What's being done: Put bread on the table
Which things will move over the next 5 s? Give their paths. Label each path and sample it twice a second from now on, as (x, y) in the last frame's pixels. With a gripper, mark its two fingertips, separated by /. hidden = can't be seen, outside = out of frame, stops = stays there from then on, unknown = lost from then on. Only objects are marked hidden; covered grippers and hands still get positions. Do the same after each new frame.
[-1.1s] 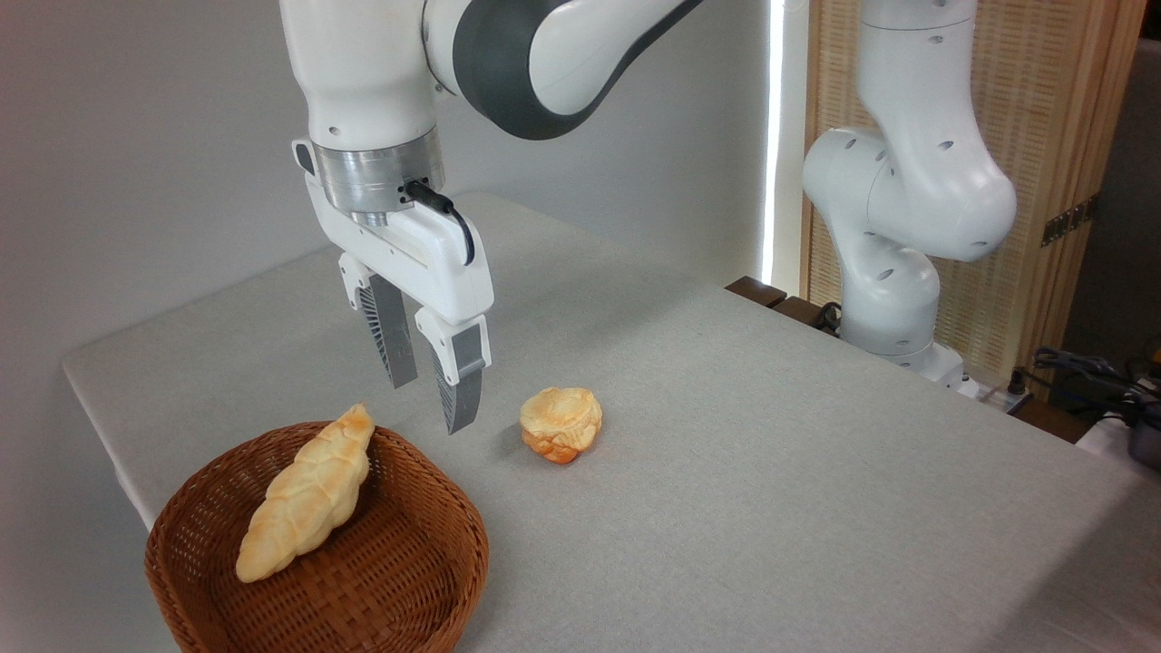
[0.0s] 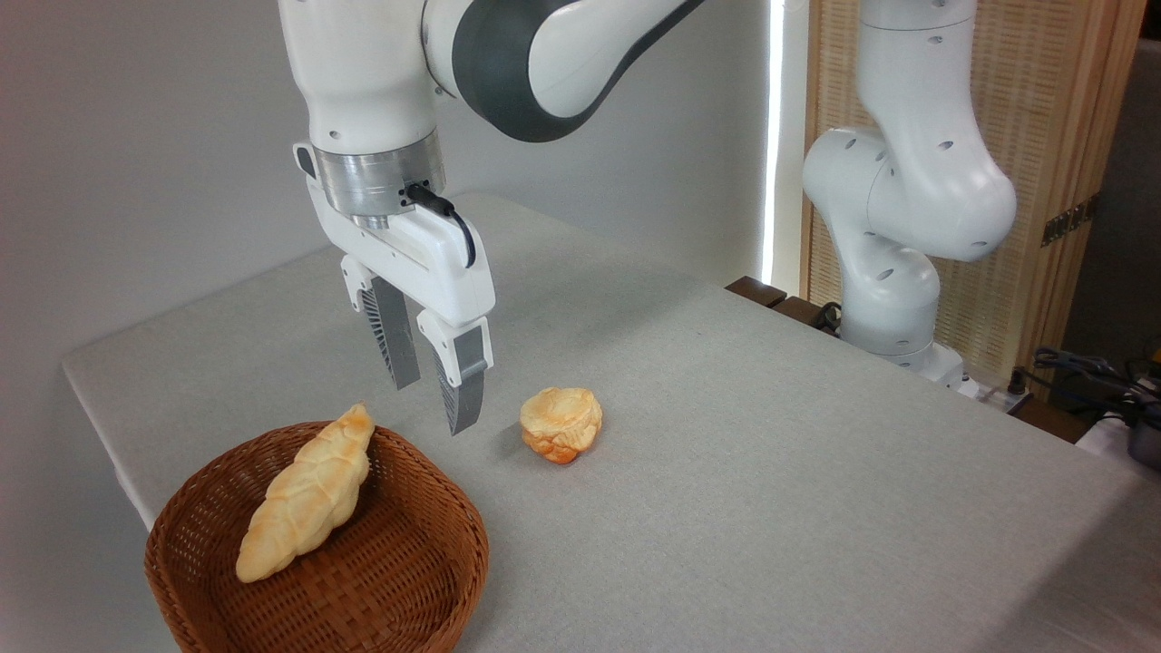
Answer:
long braided bread loaf: (307, 495) (307, 495) (307, 495) (307, 495) (307, 495) (304, 496) (302, 497) (298, 494) (315, 460) (397, 397) (476, 375)
robot gripper: (406, 385)/(464, 430) (404, 384)/(462, 430) (394, 383)/(450, 428) (338, 421)/(402, 463) (283, 459)/(354, 497) (276, 472)/(343, 513) (279, 473)/(339, 515) (279, 469)/(327, 505) (300, 431)/(337, 461) (381, 369)/(416, 397) (456, 354)/(492, 380)

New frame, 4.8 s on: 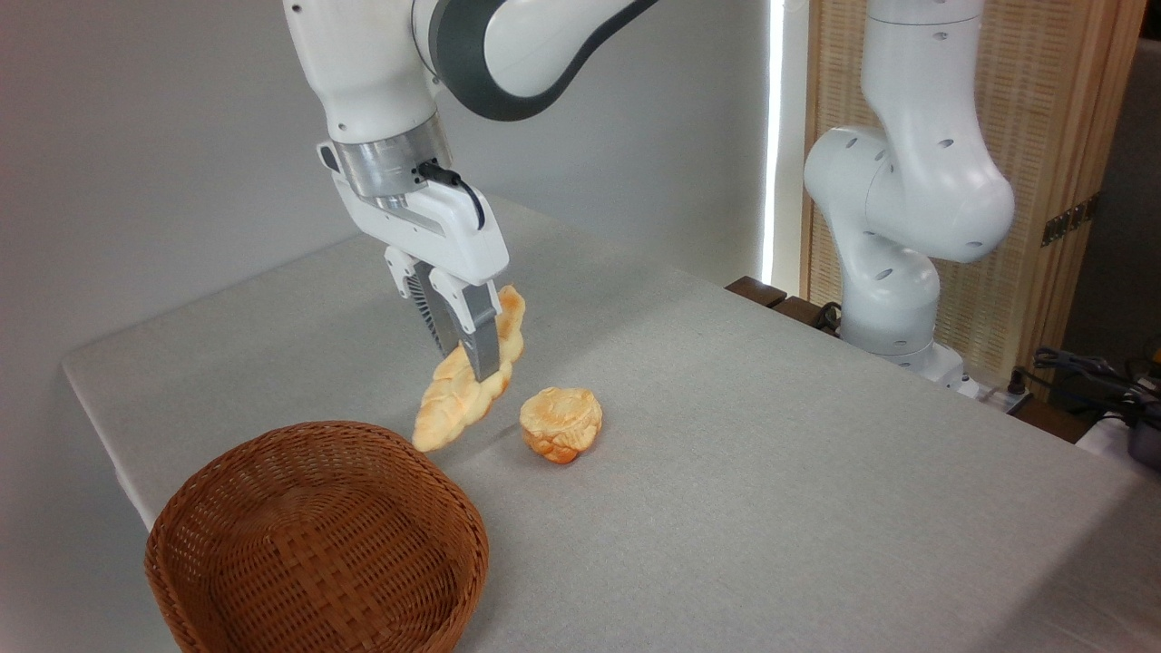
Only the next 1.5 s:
long braided bread loaf: (472, 372) (482, 379) (497, 386) (512, 392)
robot gripper: (453, 352)/(488, 377) (459, 358)/(499, 383) (444, 365)/(492, 394) (415, 372)/(472, 406)

